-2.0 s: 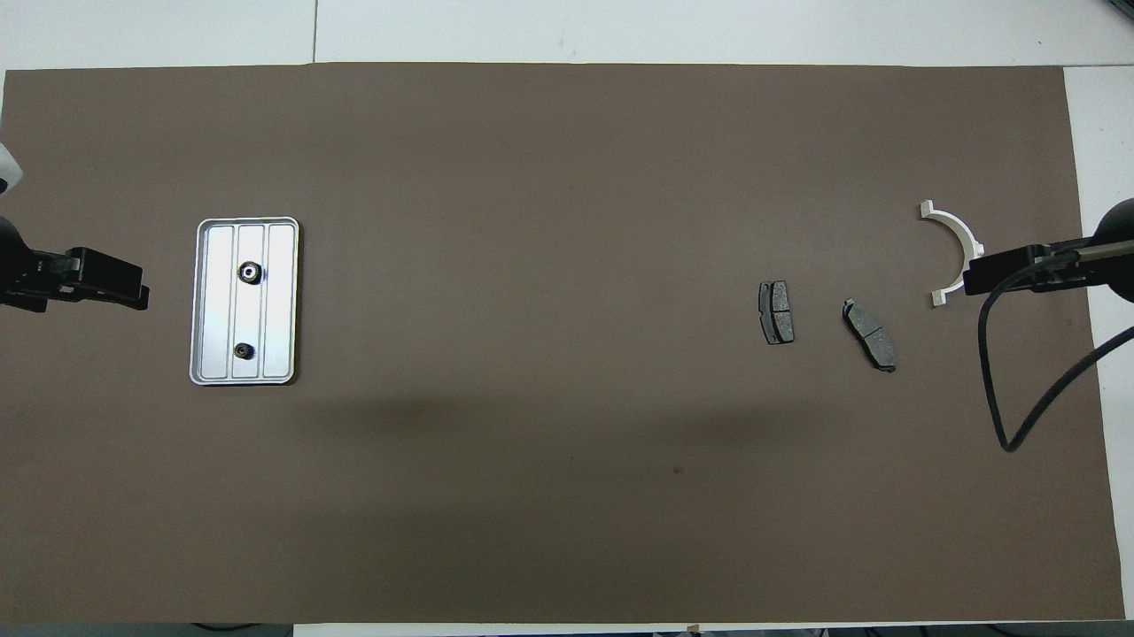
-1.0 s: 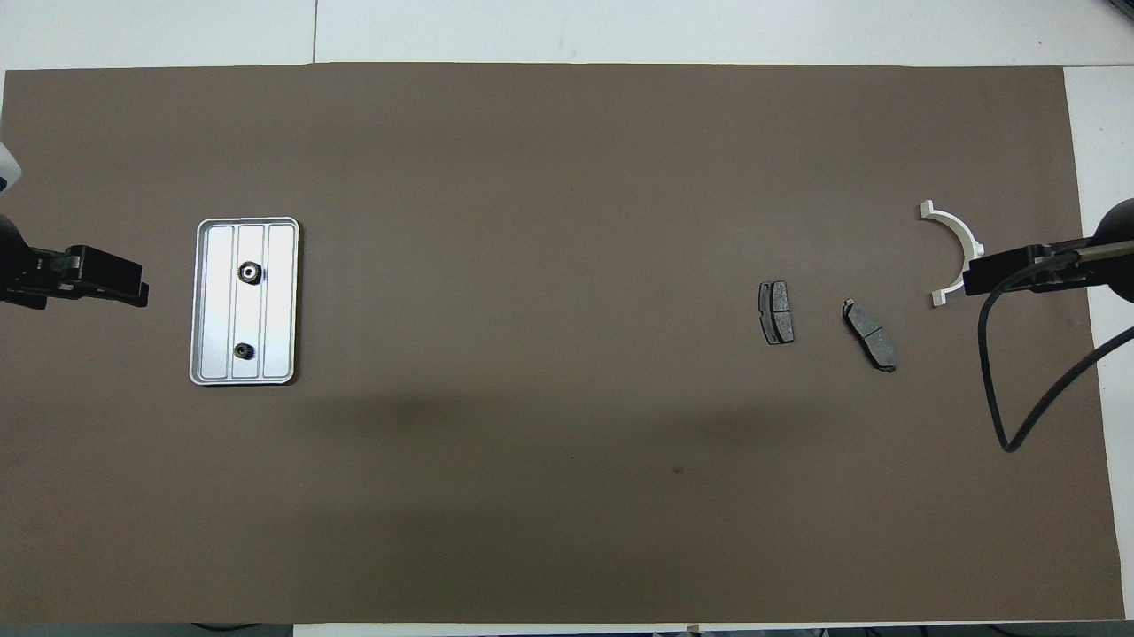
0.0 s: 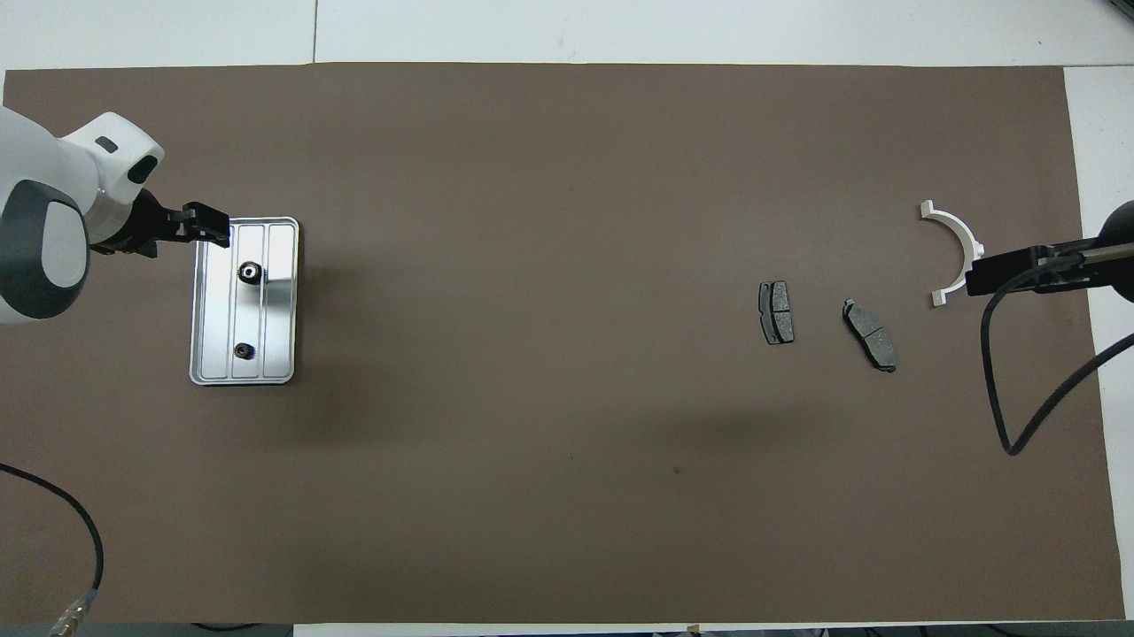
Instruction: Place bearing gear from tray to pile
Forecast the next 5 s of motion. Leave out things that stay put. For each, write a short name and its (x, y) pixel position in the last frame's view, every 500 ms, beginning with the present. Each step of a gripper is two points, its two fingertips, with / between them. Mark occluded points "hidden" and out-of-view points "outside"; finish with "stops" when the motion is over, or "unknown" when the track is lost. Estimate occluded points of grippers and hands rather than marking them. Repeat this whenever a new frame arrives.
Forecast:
larger black bearing gear: (250, 273) (250, 273) (250, 273) (250, 273) hidden hidden hidden hidden hidden (501, 313) (501, 313)
robot's left gripper: (219, 237)/(151, 247) (251, 251)/(201, 263) (261, 264)/(218, 275) (258, 267)/(232, 273) (295, 252)/(274, 260) (497, 276)/(477, 288) (505, 294)/(486, 306) (510, 303)/(490, 315) (511, 287)/(457, 316) (347, 309)/(282, 321) (271, 329)/(218, 328)
robot's right gripper: (1076, 274)/(976, 282) (1076, 274)/(976, 282) (1076, 277)/(975, 286) (1076, 279)/(976, 288) (1075, 280)/(975, 289) (989, 289)/(894, 291) (956, 294)/(866, 293) (943, 295)/(853, 296) (938, 297)/(848, 297) (800, 311)/(716, 296) (640, 328)/(570, 306)

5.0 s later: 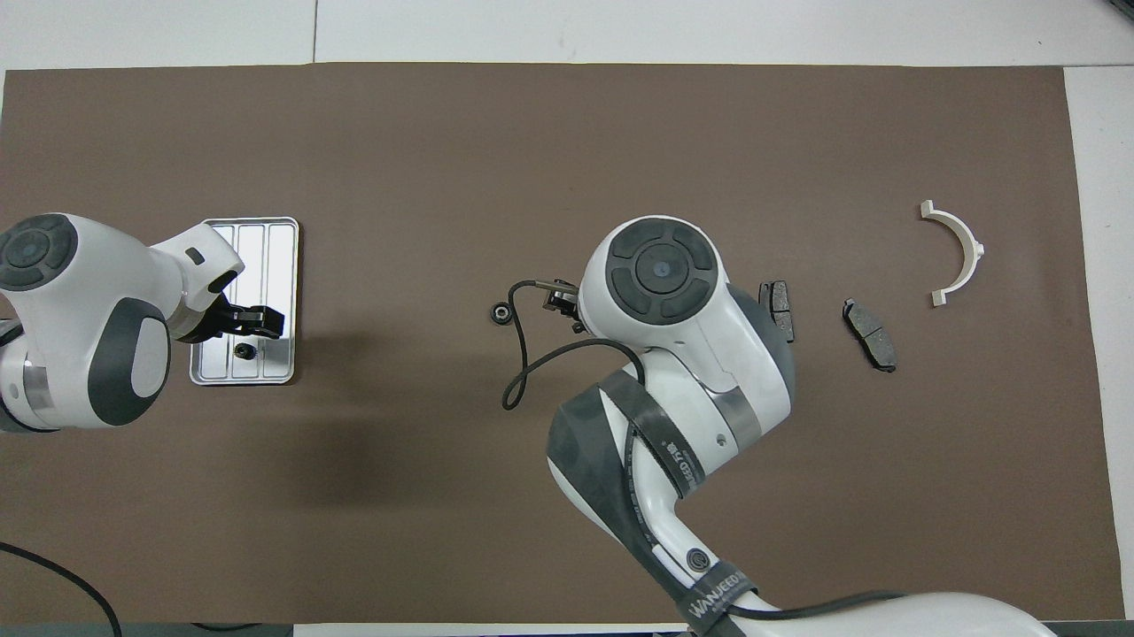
robot's left gripper: (272, 327)/(219, 327) (262, 347)/(211, 349) (265, 348)/(220, 351) (263, 351)/(225, 353) (254, 352)/(237, 353) (240, 333)/(224, 334) (235, 316)/(218, 319) (240, 314)/(224, 318) (262, 304)/(246, 309) (303, 295)/(287, 300) (490, 292)/(476, 300)
robot's right gripper: (646, 331)/(576, 309) (570, 317)/(509, 295) (536, 314)/(477, 294) (533, 317)/(476, 299) (527, 318)/(469, 301) (526, 324)/(474, 310) (516, 321)/(482, 312) (510, 319)/(488, 313) (516, 319)/(494, 313) (597, 263)/(570, 257) (858, 189)/(829, 193)

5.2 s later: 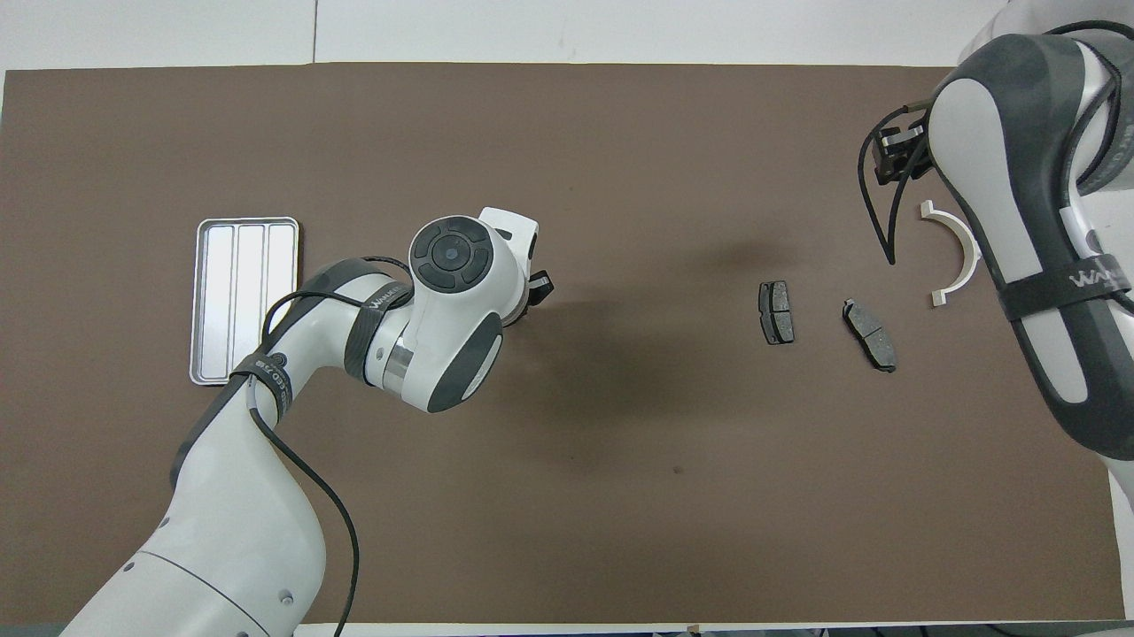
robot's left gripper: (518, 305)/(505, 312) (521, 308)/(496, 322) (414, 262)/(352, 294) (192, 292)/(108, 319) (181, 309)/(95, 335) (150, 282)/(63, 307) (154, 291)/(66, 313) (156, 294)/(67, 314) (168, 295)/(78, 310) (166, 302)/(73, 317) (160, 303)/(66, 318)
robot's right gripper: (910, 170)/(882, 176) (879, 201)/(855, 205) (862, 207)/(840, 210) (861, 210)/(808, 216) (751, 234)/(679, 226) (601, 306)/(534, 283) (545, 329)/(487, 309) (541, 330)/(484, 312) (541, 321)/(484, 302) (524, 316)/(493, 306) (517, 312)/(502, 307)

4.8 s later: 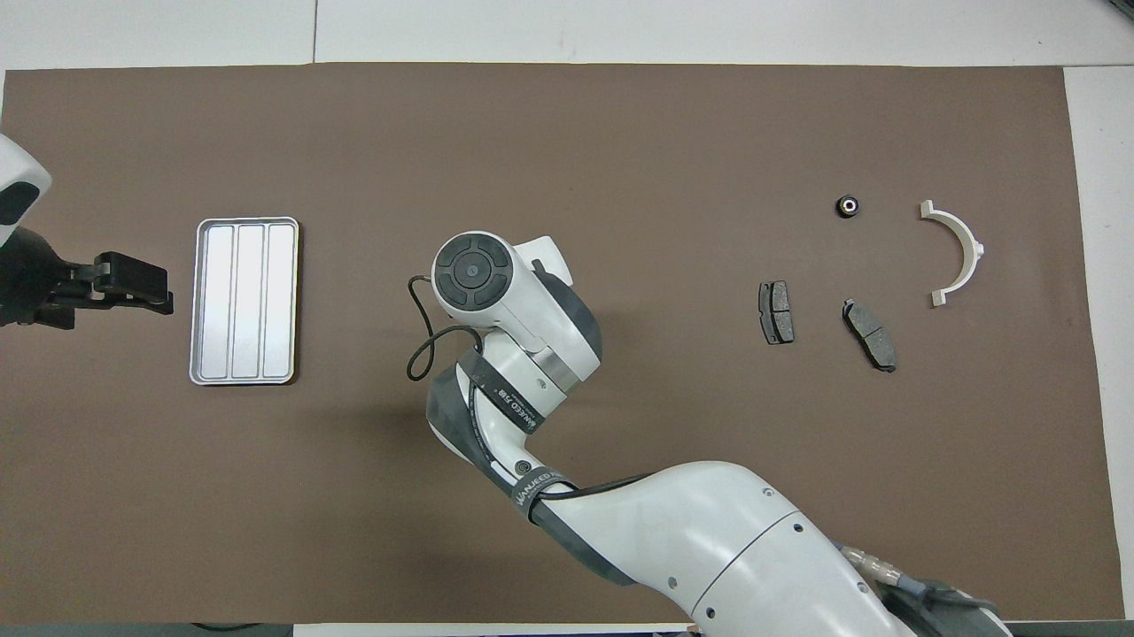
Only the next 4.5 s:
robot's right gripper: (515, 312)/(500, 307) (592, 266)/(576, 262) (770, 179)/(753, 181) (797, 200)/(782, 202) (803, 199)/(768, 205) (828, 187)/(767, 196) (857, 174)/(792, 182) (975, 196)/(889, 202) (1066, 288)/(962, 294) (1077, 317)/(972, 322)

